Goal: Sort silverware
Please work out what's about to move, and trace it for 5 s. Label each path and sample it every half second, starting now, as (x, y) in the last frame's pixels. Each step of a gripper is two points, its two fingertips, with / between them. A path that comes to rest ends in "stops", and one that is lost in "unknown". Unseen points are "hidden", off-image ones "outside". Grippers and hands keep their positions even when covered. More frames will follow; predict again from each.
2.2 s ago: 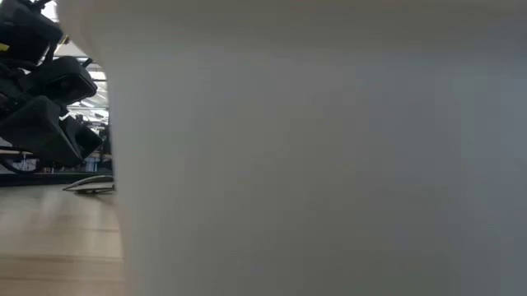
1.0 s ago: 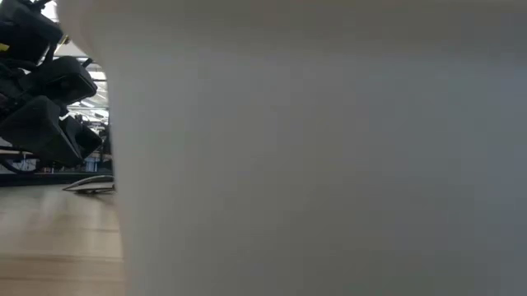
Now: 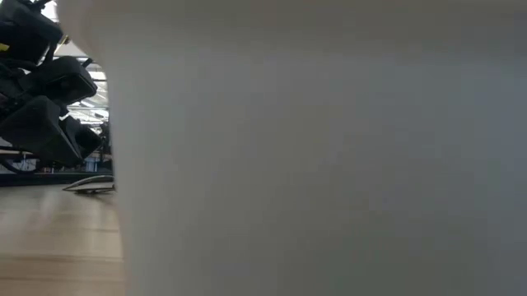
robot's left gripper: (76, 165)/(76, 165) (75, 165)/(75, 165) (75, 165)/(75, 165) (75, 165)/(75, 165) (76, 165)/(76, 165) (75, 165)/(75, 165) (76, 165)/(76, 165) (75, 165)/(75, 165) (75, 165)/(75, 165) (79, 164)/(79, 164) (141, 45)/(141, 45)

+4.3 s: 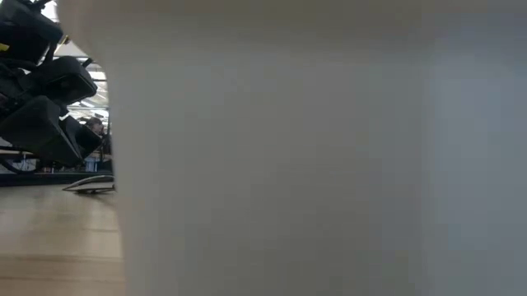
robot's left gripper: (76, 165)/(76, 165) (114, 117)/(114, 117) (151, 33)/(151, 33) (139, 108)/(139, 108) (115, 158)/(115, 158) (115, 158)/(115, 158) (115, 158)/(115, 158) (115, 158)/(115, 158) (118, 154)/(118, 154) (141, 89)/(141, 89) (150, 32)/(150, 32)
robot's right gripper: (448, 29)/(448, 29) (448, 29)/(448, 29) (432, 34)/(432, 34) (431, 48)/(431, 48) (431, 49)/(431, 49) (431, 56)/(431, 56) (431, 56)/(431, 56) (431, 56)/(431, 56) (431, 56)/(431, 56) (430, 55)/(430, 55) (421, 56)/(421, 56)

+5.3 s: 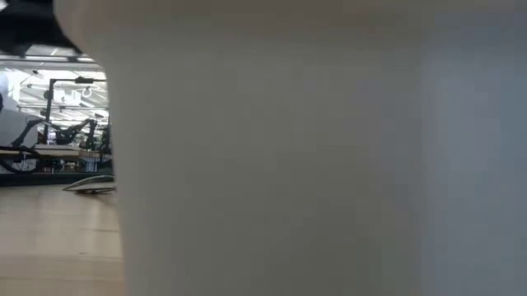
robot's left gripper: (185, 43)/(185, 42) (262, 40)/(263, 40) (300, 39)/(301, 42) (320, 50)/(317, 59) (327, 76)/(322, 86) (328, 75)/(322, 85) (325, 78)/(320, 87) stops
robot's right gripper: (421, 55)/(420, 55) (418, 64)/(417, 64) (421, 63)/(421, 63) (421, 67)/(421, 67) (411, 77)/(411, 77) (402, 70)/(402, 70) (381, 67)/(381, 67) (338, 60)/(344, 60) (323, 63)/(332, 65) (330, 69)/(340, 69) (334, 76)/(345, 75)

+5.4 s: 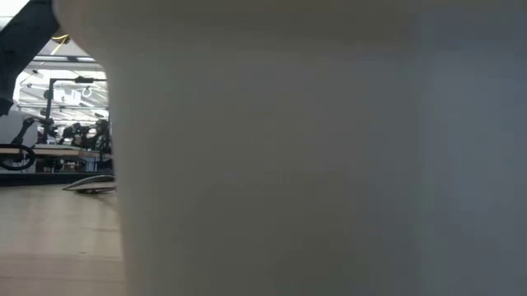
robot's left gripper: (328, 76)/(324, 85) (331, 66)/(332, 69) (328, 64)/(329, 60) (328, 75)/(331, 69) (331, 79)/(332, 73) (336, 80)/(336, 74) (336, 80)/(336, 78) (333, 71)/(333, 68) (316, 66)/(316, 63) (269, 15)/(269, 12) (215, 14)/(217, 11)
robot's right gripper: (338, 80)/(350, 78) (340, 83)/(351, 80) (339, 83)/(350, 80) (337, 82)/(348, 80) (337, 84)/(348, 81) (336, 83)/(347, 81) (336, 83)/(347, 81) (338, 77)/(349, 75) (352, 79)/(363, 77) (348, 88)/(357, 87) (343, 91)/(349, 91)

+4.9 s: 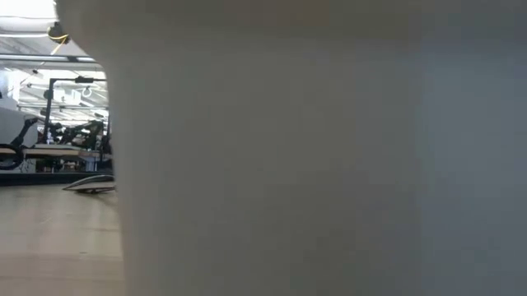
white plastic bin: (317, 148) (317, 148) (317, 148) (317, 148) (317, 148) (317, 148) (317, 148) (320, 154) (336, 180) (345, 182) (346, 182)
robot's left gripper: (225, 4)/(226, 1) (172, 68)/(177, 67) (156, 88)/(161, 87) (154, 92)/(163, 92) (159, 72)/(176, 70) (178, 32)/(190, 24) (209, 25)/(202, 12) (212, 52)/(201, 39) (210, 62)/(203, 52) stops
robot's right gripper: (344, 91)/(351, 91) (343, 94)/(349, 95) (343, 101)/(350, 101) (338, 115)/(344, 116) (335, 112)/(337, 114) (358, 106)/(348, 116) (376, 135)/(364, 141) (357, 171)/(347, 172) (332, 162)/(329, 161) (332, 154)/(330, 154) (288, 98)/(287, 100)

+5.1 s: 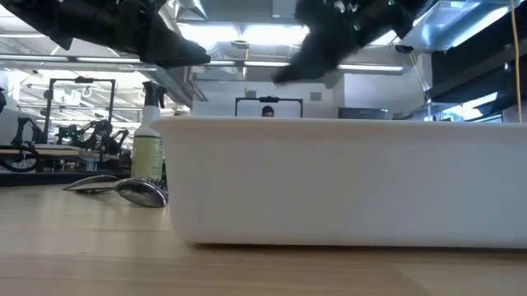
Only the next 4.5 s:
metal spoon: (165, 187) (165, 187) (165, 187) (165, 187) (165, 187) (165, 187) (165, 187) (165, 186) (165, 173) (189, 127)
robot's left gripper: (211, 60)/(206, 54) (213, 52)/(209, 44) (218, 88)/(216, 80) (188, 128)/(191, 121) (177, 155)/(186, 159) (175, 169)/(185, 181) (171, 175)/(179, 186) (172, 188)/(173, 190) (174, 181)/(174, 181) (194, 130)/(194, 130)
robot's right gripper: (272, 75)/(272, 77) (262, 42)/(263, 46) (273, 66)/(272, 71) (277, 70)/(275, 73) (278, 85)/(277, 87) (278, 87)/(278, 89) (278, 89)/(278, 91) (278, 89)/(278, 90) (274, 81)/(275, 83) (287, 63)/(289, 65)

